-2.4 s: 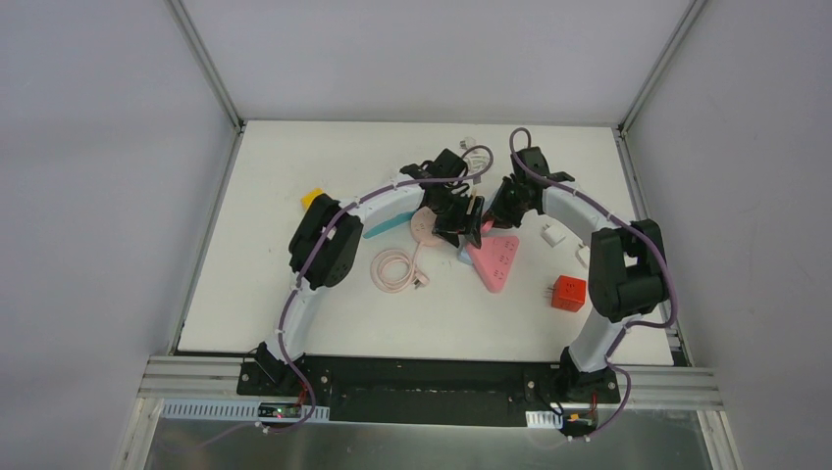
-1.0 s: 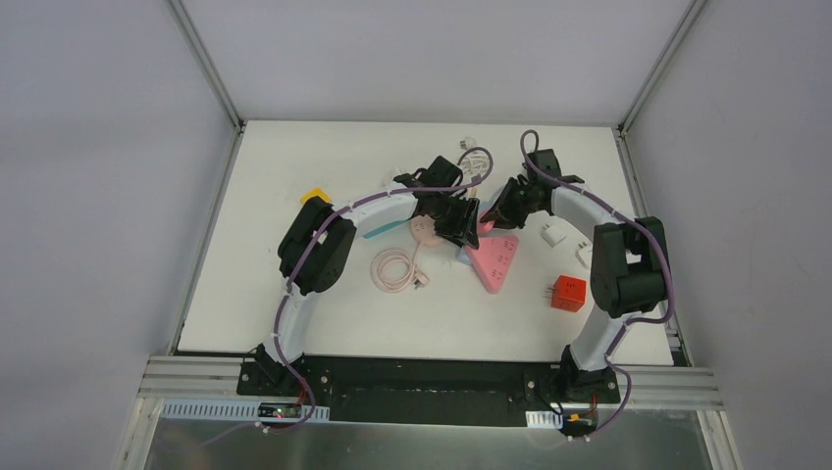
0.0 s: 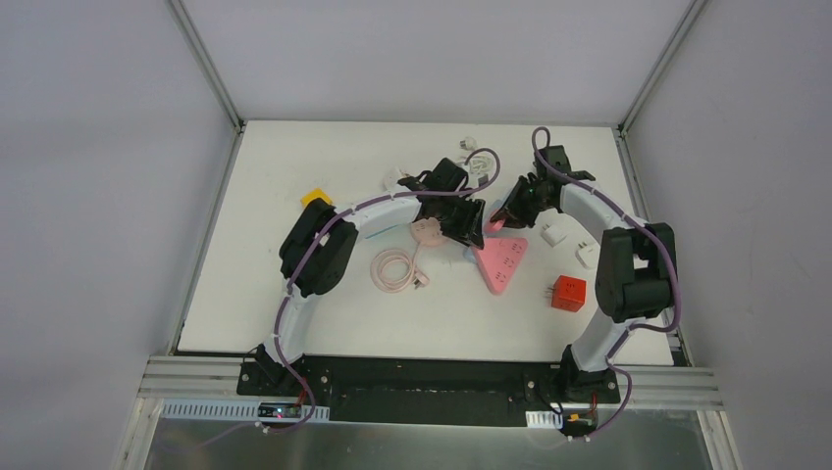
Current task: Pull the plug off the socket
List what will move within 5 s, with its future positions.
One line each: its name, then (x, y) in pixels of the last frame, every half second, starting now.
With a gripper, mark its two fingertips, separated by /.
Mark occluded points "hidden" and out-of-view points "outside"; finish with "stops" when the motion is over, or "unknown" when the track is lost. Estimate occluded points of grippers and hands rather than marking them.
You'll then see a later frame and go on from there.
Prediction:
small pink plug adapter: (495, 225) (491, 227) (490, 211) (532, 198) (566, 200) (573, 202) stops
robot's left gripper: (468, 245)/(478, 247) (467, 247)/(475, 249) (466, 246)/(472, 247) (454, 240)/(469, 245) (433, 207)/(460, 219) (368, 188)/(407, 204) (337, 184)/(379, 190) (375, 215)/(410, 225) (448, 215)/(478, 223) (472, 239)/(494, 247) (475, 246)/(483, 247)
robot's right gripper: (493, 220)/(496, 223) (488, 221)/(492, 223) (487, 207)/(490, 210) (542, 188)/(545, 192) (577, 196)/(579, 200) (572, 193)/(574, 198) (574, 201)/(584, 222) (558, 210)/(570, 235) (528, 230)/(540, 255) (526, 236)/(537, 260) (517, 240)/(527, 264)

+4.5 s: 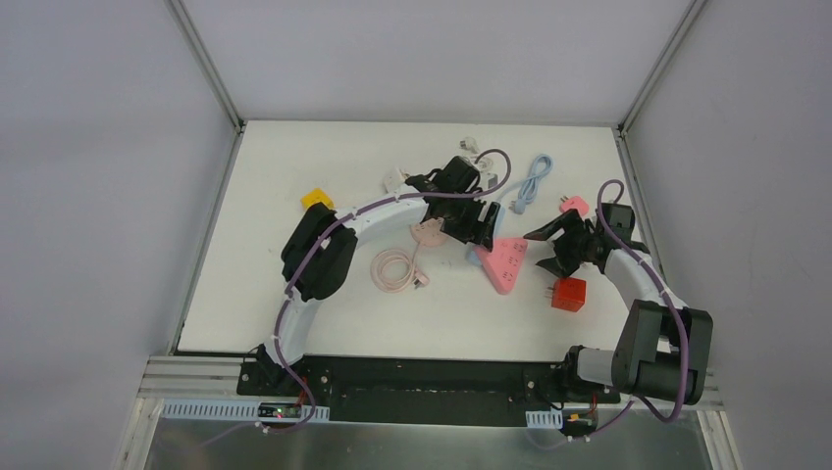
pink triangular socket adapter: (502, 261) (502, 261) (499, 257) (495, 253) (489, 246) (479, 252) (479, 256) (477, 253) stops
light blue power strip: (485, 234) (485, 234) (484, 234) (481, 231) (478, 229) (467, 236) stops
robot's left gripper: (472, 240)/(494, 247) (475, 246)/(483, 247) (468, 245)/(474, 246) (469, 241)/(472, 241) (465, 219)/(479, 218) (462, 232)/(475, 231) (463, 234)/(472, 234) (460, 234)/(467, 234) (460, 235)/(465, 235) stops
robot's right gripper: (525, 236)/(537, 260) (516, 241)/(527, 264) (501, 253)/(513, 274) (494, 255)/(498, 264) (490, 250)/(492, 256) (480, 259)/(482, 264) (477, 260)/(479, 267) (474, 256)/(474, 263) stops

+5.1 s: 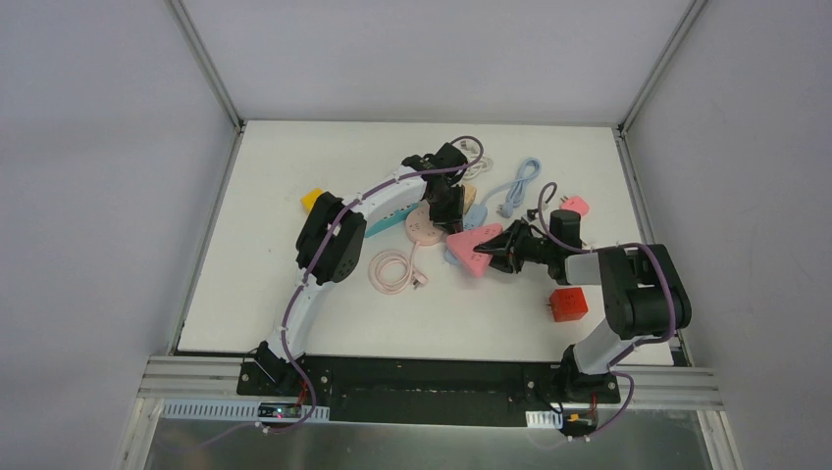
pink triangular socket adapter: (474, 247) (476, 248) (476, 248) (474, 247) (486, 239) (522, 234) (519, 237) (520, 247) stops
robot's left gripper: (456, 238)/(461, 238) (456, 239)/(461, 239) (456, 241)/(460, 241) (455, 242)/(459, 242) (453, 238)/(461, 238) (410, 188)/(435, 187) (383, 187)/(415, 188) (371, 182)/(408, 185) (340, 193)/(381, 194) (294, 215)/(339, 212) (249, 236)/(294, 227)
robot's right gripper: (474, 249)/(476, 257) (475, 250)/(476, 257) (474, 255)/(476, 261) (473, 253)/(476, 259) (480, 244)/(483, 248) (515, 235)/(519, 242) (510, 239)/(515, 246) (508, 240)/(521, 260) (520, 244)/(539, 269) (592, 200)/(617, 231) (703, 232)/(726, 278)

